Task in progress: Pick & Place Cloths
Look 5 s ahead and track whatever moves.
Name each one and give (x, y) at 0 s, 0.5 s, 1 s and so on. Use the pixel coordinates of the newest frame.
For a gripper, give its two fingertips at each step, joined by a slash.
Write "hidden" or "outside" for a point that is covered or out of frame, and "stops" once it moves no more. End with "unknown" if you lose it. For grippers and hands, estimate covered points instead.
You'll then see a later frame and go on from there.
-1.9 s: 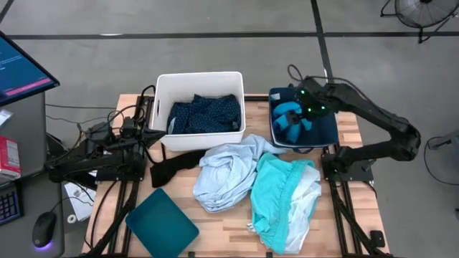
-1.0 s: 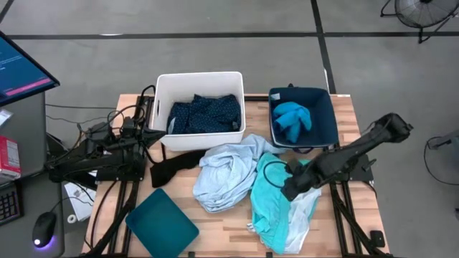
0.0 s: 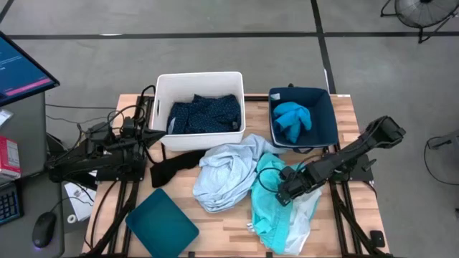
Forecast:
turquoise and white shorts: (283, 202) (295, 164) (307, 126) (318, 87) (312, 113) (302, 117) (301, 120) stops
robot's right gripper: (287, 194)/(288, 193) (274, 168)/(274, 168) (303, 91)/(303, 91) (336, 61)/(336, 61) (325, 91)/(325, 91) (301, 105)/(301, 105) (285, 122)/(285, 122) (281, 129)/(285, 128) (299, 123)/(310, 119) (309, 142)/(321, 139) (309, 153)/(322, 150)

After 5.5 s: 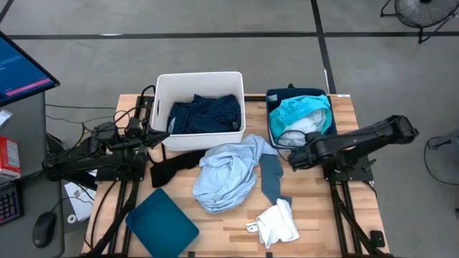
robot's right gripper: (305, 154)/(318, 153) (306, 152)/(307, 152) (302, 126)/(302, 126) (307, 119)/(308, 119) (295, 130)/(306, 126) (306, 136)/(320, 132) (320, 149)/(333, 146) (320, 150)/(320, 150) (296, 118)/(296, 118) (306, 106)/(306, 106) (291, 130)/(294, 130)

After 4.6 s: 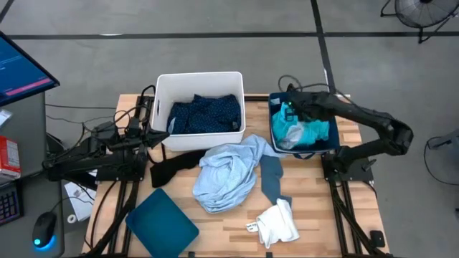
light blue shirt: (229, 171) (229, 171) (229, 171) (229, 171) (229, 171) (229, 171) (229, 171) (230, 171) (227, 167) (217, 156) (207, 144)
robot's left gripper: (170, 134)/(170, 134) (170, 134)/(170, 134) (170, 134)/(170, 134) (191, 148)/(189, 151) (212, 173)/(211, 178) (219, 183)/(217, 194) (229, 183)/(228, 198) (227, 182)/(229, 196) (225, 179)/(225, 180) (223, 160)/(223, 160) (184, 112)/(184, 112)
robot's right gripper: (304, 115)/(304, 115) (287, 130)/(292, 130) (282, 106)/(294, 104) (293, 112)/(304, 109) (292, 116)/(305, 112) (292, 120)/(303, 114) (291, 123)/(302, 116) (292, 123)/(302, 115) (291, 123)/(302, 115) (290, 122)/(301, 115) (282, 117)/(293, 109)

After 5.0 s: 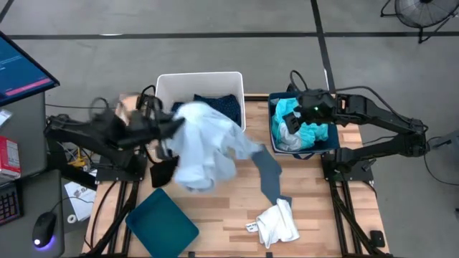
light blue shirt: (207, 145) (207, 122) (207, 98) (207, 88) (209, 101) (211, 112) stops
robot's left gripper: (187, 116)/(187, 116) (138, 49)/(138, 49) (174, 32)/(174, 32) (207, 66)/(207, 66) (209, 102)/(209, 102) (204, 100)/(208, 108) (196, 119)/(198, 137) (198, 158)/(199, 174) (190, 165)/(193, 179) (183, 159)/(189, 171) (174, 164)/(179, 173)
robot's right gripper: (283, 117)/(293, 110) (276, 117)/(287, 110) (272, 121)/(282, 113) stops

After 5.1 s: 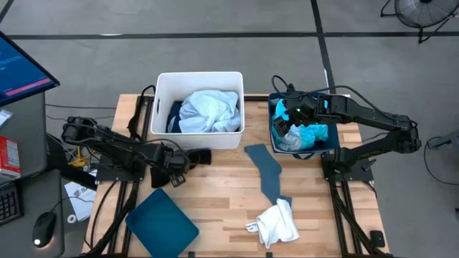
black sock: (177, 165) (183, 164) (183, 173) (175, 198) (164, 226) (161, 225) stops
robot's left gripper: (173, 166)/(177, 173) (182, 169)/(182, 169) (192, 159)/(192, 159) (173, 193)/(173, 193) (163, 229)/(163, 229) (159, 228)/(159, 228) (160, 219)/(161, 222) (162, 212)/(165, 221) (168, 201)/(169, 208) (168, 201)/(169, 209) (171, 197)/(172, 206)
robot's right gripper: (274, 121)/(284, 113) (274, 121)/(284, 113) (274, 121)/(284, 112) (274, 121)/(284, 112) (274, 120)/(284, 112) (274, 128)/(284, 120) (272, 157)/(282, 147) (269, 176)/(278, 166) (265, 187)/(273, 177) (264, 193)/(270, 185) (254, 182)/(254, 182)

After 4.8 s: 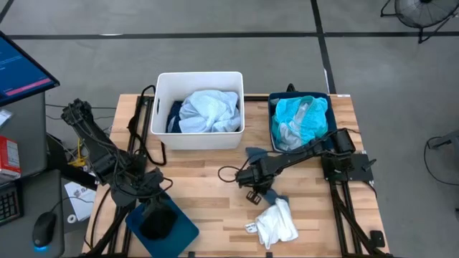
blue-grey sock: (266, 175) (253, 170) (241, 169) (235, 168) (233, 168) (232, 169) (214, 180) (181, 210) (163, 232) (164, 235) (168, 236)
white cloth with tag: (275, 224) (268, 217) stops
robot's left gripper: (169, 199)/(170, 208) (179, 179)/(181, 190) (193, 151)/(197, 167) (218, 156)/(220, 173) (232, 152)/(236, 167) (236, 161)/(236, 163) (224, 170)/(224, 170) (182, 210)/(182, 210) (169, 237)/(169, 237) (168, 234)/(168, 235) (165, 231)/(164, 243)
robot's right gripper: (262, 189)/(262, 188) (250, 171)/(250, 171) (244, 165)/(244, 165) (234, 163)/(234, 163) (233, 164)/(233, 164) (233, 164)/(233, 164) (245, 163)/(246, 160) (268, 168)/(269, 162) (282, 177)/(284, 170) (286, 189)/(290, 178) (279, 201)/(282, 190)

